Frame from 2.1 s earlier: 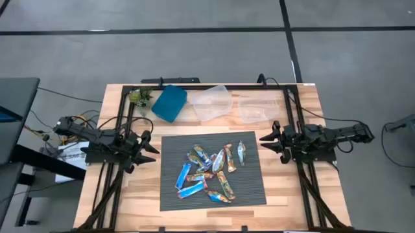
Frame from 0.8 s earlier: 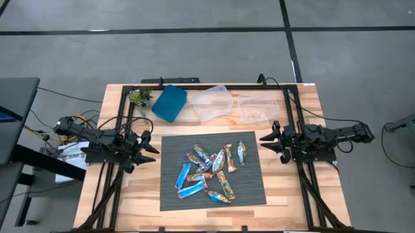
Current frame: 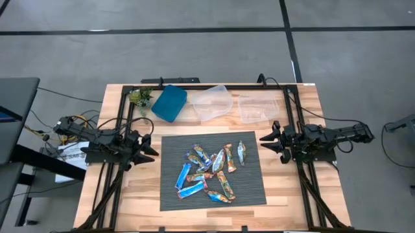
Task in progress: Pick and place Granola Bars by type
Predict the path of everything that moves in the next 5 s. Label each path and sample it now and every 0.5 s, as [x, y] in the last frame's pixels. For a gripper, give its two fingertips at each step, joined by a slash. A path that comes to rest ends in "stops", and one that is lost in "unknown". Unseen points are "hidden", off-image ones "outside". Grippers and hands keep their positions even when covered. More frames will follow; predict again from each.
dark blue and gold granola bar: [195, 159] [195, 159] [195, 159] [195, 159] hidden hidden hidden [219, 136] [212, 108] [210, 105] [216, 109]
robot's left gripper: [159, 155]/[155, 160] [161, 138]/[159, 140] [169, 139]/[169, 141] [185, 142]/[188, 147] [194, 152]/[192, 159] [199, 156]/[196, 163] [200, 159]/[199, 162] [214, 144]/[214, 147] [213, 95]/[214, 97] [216, 97]/[219, 100] [211, 126]/[212, 130]
robot's right gripper: [261, 144]/[260, 140] [261, 144]/[260, 140] [263, 137]/[262, 133] [272, 129]/[270, 125] [252, 140]/[252, 135] [248, 142]/[248, 138] [247, 143]/[248, 139] [247, 141]/[247, 138] [252, 112]/[255, 110] [253, 110]/[256, 107] [252, 114]/[254, 111]

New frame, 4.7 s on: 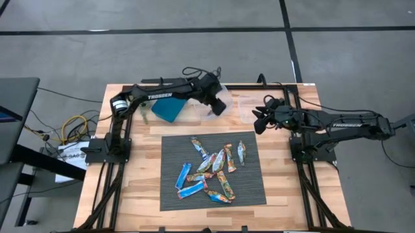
dark blue and gold granola bar: [200, 148] [200, 148] [200, 148] hidden hidden hidden hidden hidden [213, 103] stops
robot's left gripper: [219, 102]/[222, 106] [202, 142]/[201, 145] [204, 144]/[203, 150] [203, 145]/[200, 153] [206, 146]/[204, 152] [208, 144]/[208, 146] [222, 103]/[222, 104] [211, 97]/[213, 99] [219, 107]/[220, 113] [198, 151]/[199, 157] [183, 173]/[187, 178]
robot's right gripper: [252, 111]/[255, 108] [251, 115]/[254, 112] [248, 128]/[250, 124] [248, 130]/[250, 126] [248, 142]/[248, 137] [246, 140]/[246, 135] [247, 118]/[249, 114] [252, 110]/[254, 107] [247, 119]/[249, 115] [246, 132]/[247, 127] [247, 135]/[248, 131]

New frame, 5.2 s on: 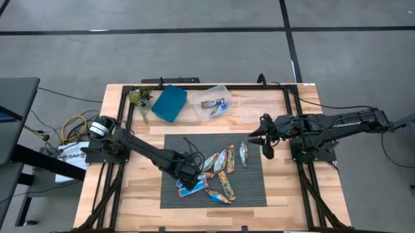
bright blue granola bar: [184, 175] [184, 175] [191, 148] [199, 114] [206, 90] [207, 104] stops
robot's left gripper: [180, 173]/[185, 178] [181, 173]/[186, 178] [189, 173]/[189, 173] [206, 123]/[206, 123] [210, 96]/[210, 96] [210, 99]/[213, 101] [224, 107]/[226, 111] [205, 120]/[205, 123] [185, 129]/[185, 131] [183, 131]/[183, 133] [183, 131]/[183, 133]
robot's right gripper: [248, 142]/[248, 137] [250, 149]/[249, 145] [249, 148]/[248, 144] [247, 118]/[248, 114] [252, 101]/[255, 98] [248, 105]/[251, 102] [250, 120]/[252, 117] [252, 142]/[255, 140] [245, 156]/[249, 154] [242, 156]/[250, 153] [237, 158]/[241, 156]

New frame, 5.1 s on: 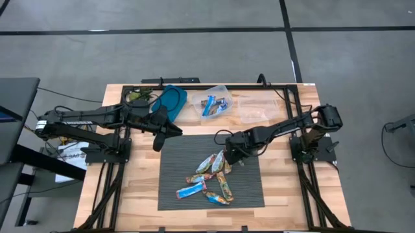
silver and orange granola bar: [239, 154] [241, 127] [255, 106] [254, 107] [251, 110] stops
orange granola bar: [227, 160] [227, 160] [227, 160] [227, 160] [227, 160] [228, 160] [229, 160] [230, 160] [231, 148] [255, 106] [255, 107]
robot's left gripper: [183, 131]/[183, 133] [186, 123]/[186, 125] [198, 115]/[199, 117] [203, 114]/[203, 116] [198, 120]/[198, 121] [186, 133]/[186, 134] [186, 136]/[186, 136] [186, 136]/[186, 136] [190, 131]/[190, 131] [194, 123]/[195, 123] [205, 114]/[206, 115]
robot's right gripper: [236, 157]/[238, 156] [235, 127]/[237, 126] [255, 107]/[256, 106] [254, 107]/[259, 105] [241, 122]/[247, 120] [230, 149]/[236, 148] [223, 157]/[229, 155] [226, 158]/[230, 156] [224, 143]/[225, 143] [256, 102]/[256, 101] [261, 99]/[264, 98]

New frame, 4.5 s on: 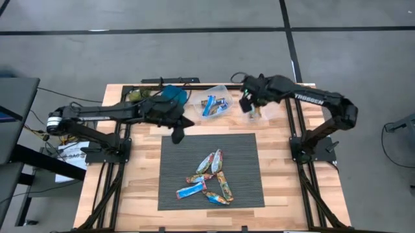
orange and teal granola bar: [224, 186] [224, 186] [224, 186] [224, 186] [225, 186] [225, 183] [224, 165] [241, 117] [256, 105] [249, 109] [249, 109]
robot's left gripper: [194, 123]/[195, 123] [205, 114]/[206, 115] [202, 127]/[202, 128] [195, 150]/[195, 151] [189, 157]/[189, 157] [187, 156]/[187, 156] [191, 153]/[191, 153] [201, 120]/[201, 120] [208, 112]/[208, 112] [205, 116]/[205, 117] [192, 140]/[192, 141]
robot's right gripper: [256, 102]/[256, 101] [261, 99]/[264, 98] [240, 113]/[245, 109] [232, 167]/[237, 163] [220, 187]/[225, 183] [223, 183]/[227, 180] [221, 159]/[221, 159] [243, 110]/[244, 110] [255, 100]/[257, 99] [242, 105]/[247, 102] [228, 153]/[230, 148]

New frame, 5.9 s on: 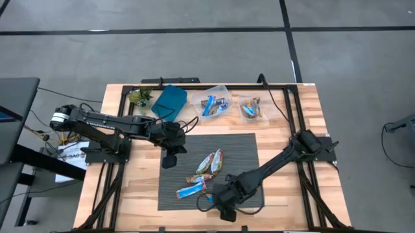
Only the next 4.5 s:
orange and blue granola bar: [216, 198] [213, 192] [209, 186] hidden [257, 107] [255, 110] stops
robot's left gripper: [187, 152]/[187, 152] [185, 152]/[185, 153] [189, 151]/[189, 151] [189, 133]/[189, 134] [193, 127]/[193, 128] [193, 126]/[193, 126] [199, 141]/[199, 141] [206, 159]/[209, 162] [202, 166]/[206, 169] [206, 167]/[206, 167]
robot's right gripper: [223, 204]/[223, 199] [222, 202]/[222, 198] [215, 185]/[215, 184] [232, 121]/[232, 121] [262, 105]/[262, 105] [259, 105]/[262, 103] [236, 123]/[238, 116] [249, 143]/[250, 137] [251, 154]/[250, 148] [249, 153]/[247, 148]

